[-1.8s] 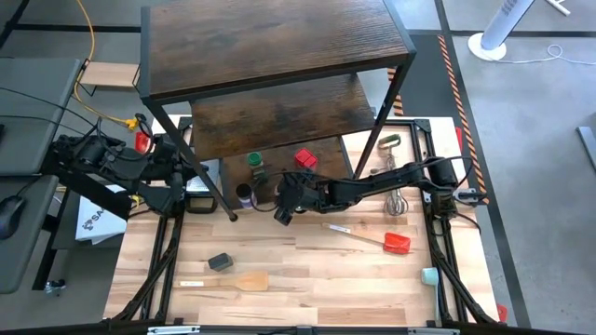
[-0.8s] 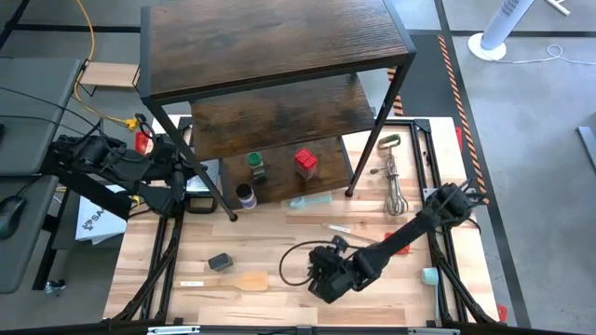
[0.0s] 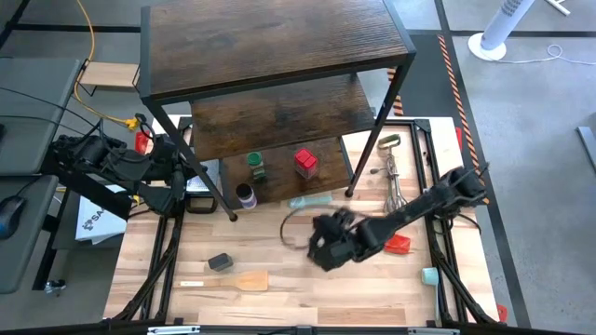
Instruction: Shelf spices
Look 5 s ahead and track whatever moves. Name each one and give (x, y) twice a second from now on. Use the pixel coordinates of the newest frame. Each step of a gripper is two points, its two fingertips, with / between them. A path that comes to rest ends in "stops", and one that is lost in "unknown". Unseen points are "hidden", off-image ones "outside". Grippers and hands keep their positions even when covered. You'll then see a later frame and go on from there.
red-lidded spice tin: (305, 163) (305, 163) (304, 164) (302, 166) (326, 207) (340, 241) (340, 250) (338, 250) (336, 248) stops
robot's right gripper: (308, 237)/(321, 221) (303, 176)/(320, 164) (296, 159)/(312, 148) (296, 169)/(308, 159) (317, 216)/(323, 205) (338, 257)/(347, 249) (335, 263)/(343, 251) (340, 265)/(347, 252) (337, 260)/(343, 247) (332, 255)/(337, 243) (332, 250)/(338, 234)

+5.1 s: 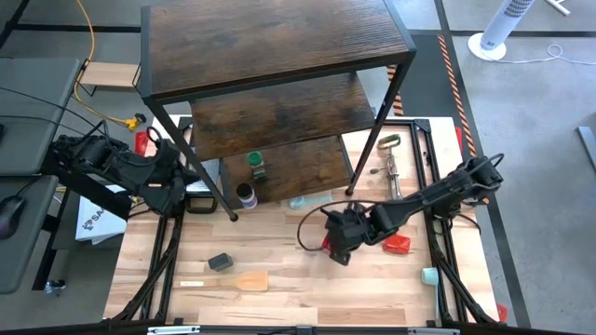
purple spice jar with black lid: (246, 195) (246, 195) (246, 195) (244, 194) (244, 194) hidden hidden (242, 248) stops
robot's left gripper: (205, 179)/(205, 179) (211, 210)/(211, 210) (216, 220)/(216, 220) (216, 208)/(216, 208) (217, 205)/(217, 205) (218, 204)/(218, 204) (218, 208)/(218, 208) stops
robot's right gripper: (329, 242)/(336, 225) (272, 218)/(280, 203) (245, 204)/(252, 186) (239, 198)/(245, 181) (237, 194)/(243, 183) (262, 228)/(265, 214) (245, 253)/(251, 238) (245, 246)/(251, 227) (255, 177)/(271, 168) (249, 167)/(265, 158) (243, 165)/(259, 156)

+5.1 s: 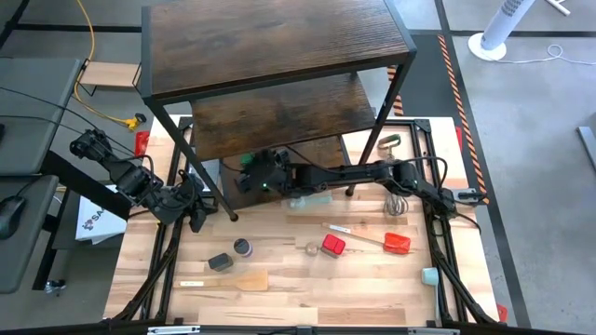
green-lidded spice jar: (250, 167) (247, 166) hidden hidden hidden hidden hidden (304, 268) stops
dark wooden shelf unit with black frame: (277, 102) (277, 102) (277, 102) (277, 102) (277, 102) (277, 102) (277, 102) (277, 102) (277, 99) (273, 92) (272, 90)
robot's left gripper: (218, 210)/(218, 210) (218, 211)/(218, 211) (219, 210)/(219, 210) (218, 211)/(218, 211) (218, 211)/(218, 211) (221, 211)/(221, 211) (210, 232)/(210, 232) (229, 222)/(229, 222) (231, 190)/(231, 190) (217, 164)/(217, 164) (225, 191)/(225, 191)
robot's right gripper: (240, 165)/(256, 156) (236, 163)/(248, 151) (237, 166)/(246, 155) (284, 220)/(291, 205) (312, 271)/(324, 260) (289, 270)/(300, 256) (287, 270)/(295, 251) (301, 218)/(317, 204) (334, 202)/(352, 190) (347, 195)/(365, 190) (337, 205)/(353, 198)

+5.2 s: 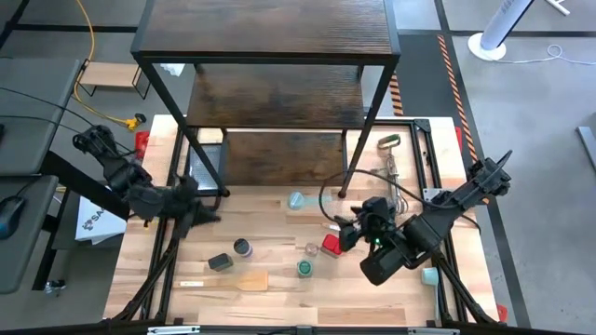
purple spice jar with black lid: (242, 248) (242, 248) (242, 248) (242, 248) (242, 248) (242, 248) (242, 248) (244, 249) (257, 259) (276, 273) (276, 273)
green-lidded spice jar: (304, 268) (304, 268) (304, 268) (304, 268) (304, 268) (304, 268) (304, 268) (304, 268) (304, 268) (302, 266) (291, 259)
robot's left gripper: (220, 222)/(220, 222) (229, 238)/(229, 238) (259, 237)/(259, 237) (260, 235)/(260, 235) (266, 236)/(266, 236) (263, 238)/(263, 238) (239, 226)/(239, 226) (229, 240)/(229, 240) (251, 252)/(251, 252) (269, 253)/(269, 253) (251, 209)/(251, 209)
robot's right gripper: (334, 216)/(350, 208) (329, 238)/(343, 228) (329, 253)/(329, 253) (332, 260)/(332, 260) (331, 259)/(331, 259) (330, 259)/(330, 259) (330, 260)/(330, 260) (330, 259)/(330, 259) (329, 259)/(329, 259) (332, 270)/(332, 270) (314, 274)/(314, 274)

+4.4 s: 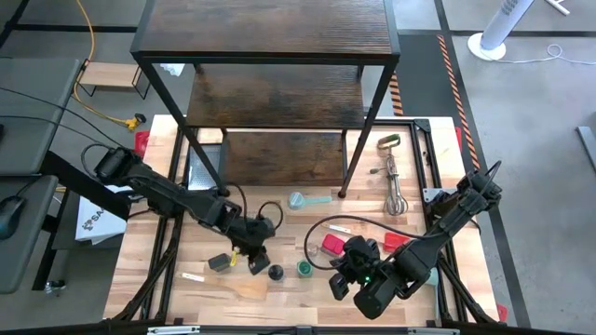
purple spice jar with black lid: (276, 273) (276, 273) (276, 273) (276, 273) (276, 273) (291, 270) (315, 266) stops
green-lidded spice jar: (304, 268) (293, 260) (282, 252) (265, 239) (265, 239) (272, 234) (283, 226) (283, 226) hidden hidden hidden
robot's left gripper: (268, 261)/(268, 261) (258, 215)/(258, 215) (237, 202)/(237, 202) (244, 219)/(244, 219) (252, 280)/(252, 280) (284, 275)/(284, 275) (301, 261)/(301, 261) (295, 211)/(295, 211) (298, 217)/(298, 217) (259, 235)/(259, 235) (251, 243)/(251, 243)
robot's right gripper: (330, 262)/(330, 262) (315, 276)/(315, 276) (288, 255)/(288, 255) (288, 237)/(288, 237) (352, 244)/(352, 244) (366, 257)/(366, 257) (359, 252)/(359, 252) (333, 239)/(333, 239) (331, 250)/(331, 250) stops

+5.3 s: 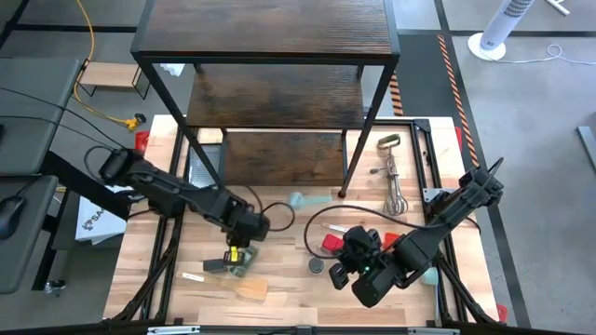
green-lidded spice jar: (242, 262) (243, 260) (243, 260) (241, 260) hidden hidden hidden (209, 242) (221, 244) (221, 244) hidden
robot's left gripper: (246, 245)/(246, 245) (241, 251)/(241, 251) (237, 248)/(246, 259) (237, 249)/(253, 261) (234, 259)/(248, 270) (220, 253)/(226, 264) (201, 232)/(205, 243) (202, 237)/(206, 248) (210, 233)/(215, 250) (225, 221)/(233, 238) (201, 232)/(210, 249)
robot's right gripper: (332, 252)/(332, 252) (306, 246)/(306, 246) (317, 249)/(317, 249) (324, 250)/(324, 250) (323, 248)/(323, 248) (322, 244)/(322, 244) (320, 241)/(320, 241) stops

